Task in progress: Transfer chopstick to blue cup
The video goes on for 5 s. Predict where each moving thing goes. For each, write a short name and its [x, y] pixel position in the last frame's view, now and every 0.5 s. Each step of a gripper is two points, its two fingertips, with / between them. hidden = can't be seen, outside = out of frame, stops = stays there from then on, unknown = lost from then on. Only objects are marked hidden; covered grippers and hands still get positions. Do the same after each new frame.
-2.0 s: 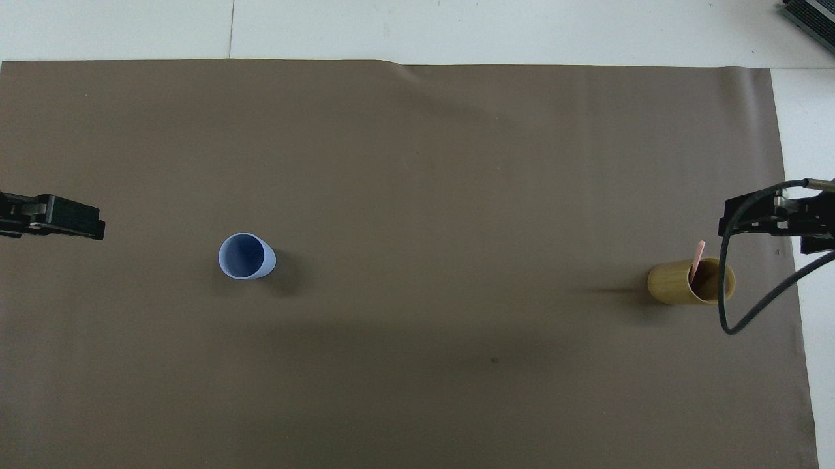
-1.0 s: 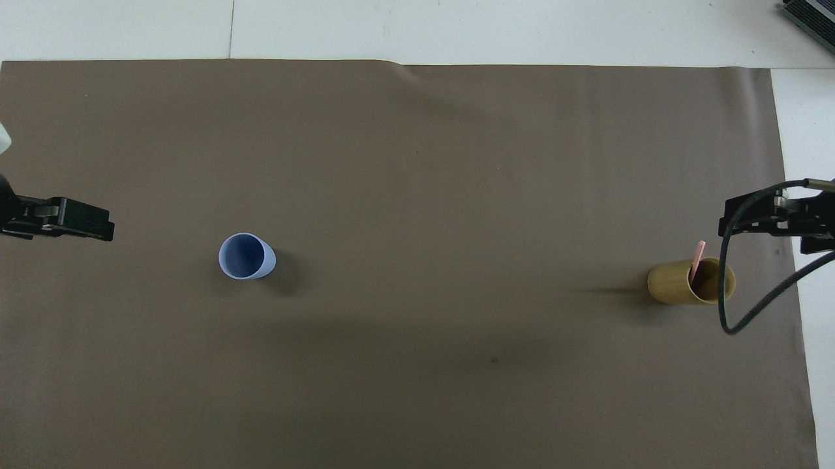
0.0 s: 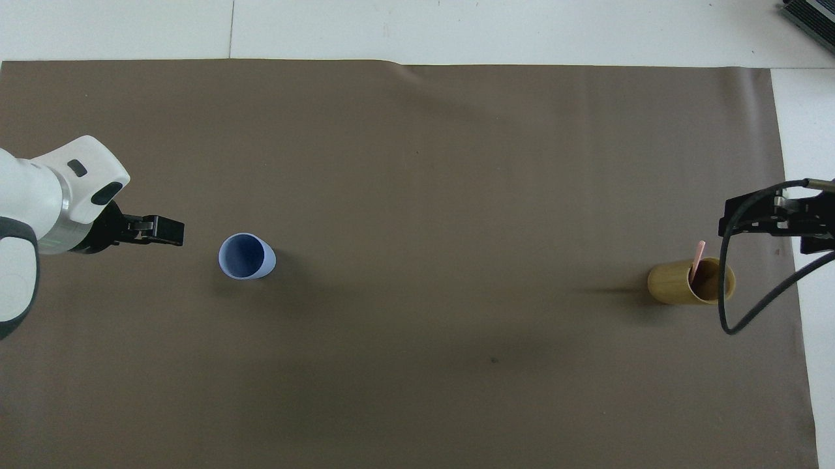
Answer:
blue cup: [247, 257] [247, 257] [247, 257] [247, 257] [238, 218] [322, 213] [405, 237] [437, 251] [441, 258] stops
robot's left gripper: [176, 237]/[117, 237] [216, 238]/[164, 243] [246, 253]/[197, 258] [239, 253]/[219, 255] [215, 214]/[212, 214] [300, 208]/[297, 208] [391, 234]/[389, 233] [417, 245]/[414, 244] [422, 254]/[419, 253] [426, 251]/[392, 246] [328, 204]/[269, 204]
robot's right gripper: [802, 244]/[725, 228] [802, 244]/[725, 228] [802, 244]/[725, 228] [802, 244]/[725, 228] [802, 244]/[725, 228] [802, 244]/[725, 228] [802, 244]/[725, 228] [802, 244]/[725, 228] [802, 244]/[725, 228] [802, 238]/[725, 225] [778, 216]/[707, 218]

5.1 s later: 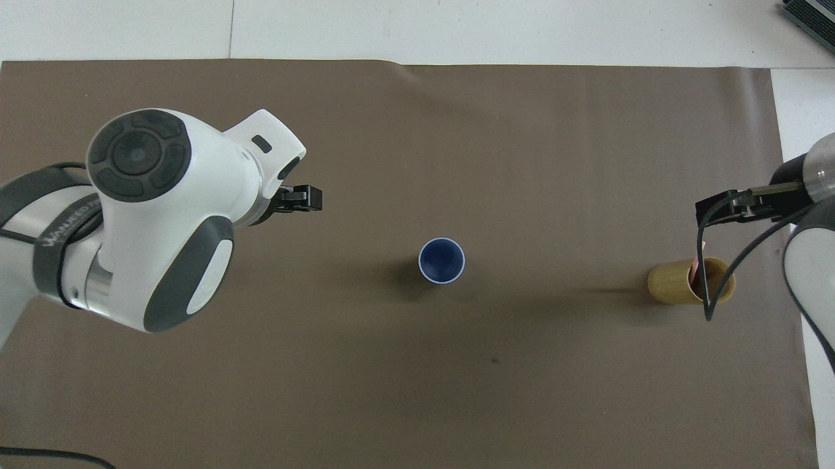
pink chopstick: [694, 267] [694, 267] hidden hidden hidden [714, 280] [717, 277] [648, 268] [557, 259] hidden hidden
robot's left gripper: [300, 203]/[241, 204] [193, 218]/[130, 216] [116, 229]/[45, 226] [91, 227]/[13, 223] [90, 229]/[12, 224] [85, 232]/[5, 228] stops
robot's right gripper: [769, 214]/[701, 220] [725, 231]/[680, 243] [719, 245]/[692, 256] [717, 240]/[692, 251] [708, 240]/[699, 244] [715, 241]/[710, 243] [761, 257]/[755, 259] [682, 230]/[675, 232] [543, 252]/[536, 253] [466, 251]/[460, 252] [469, 247]/[463, 248]

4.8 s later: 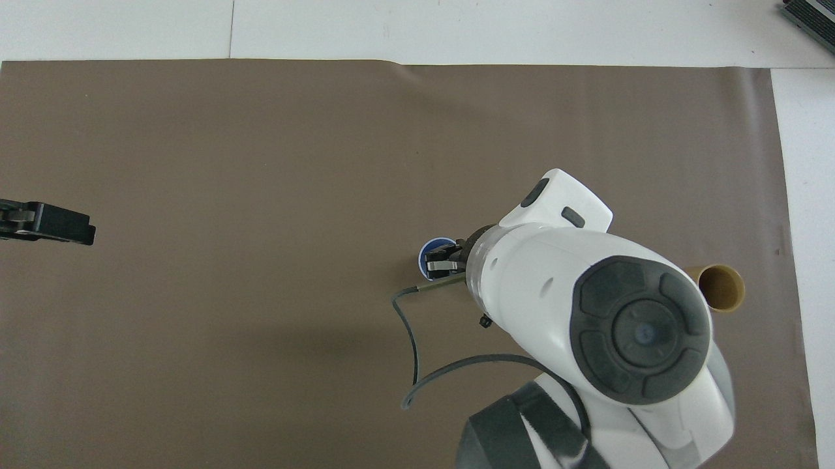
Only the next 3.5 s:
robot's right gripper: [469, 245]/[463, 246] [462, 240]/[457, 241] [464, 233]/[458, 234] [490, 224]/[439, 232] [604, 216]/[537, 209] [665, 243]/[593, 230] [780, 249]/[699, 239] [795, 242]/[715, 230]

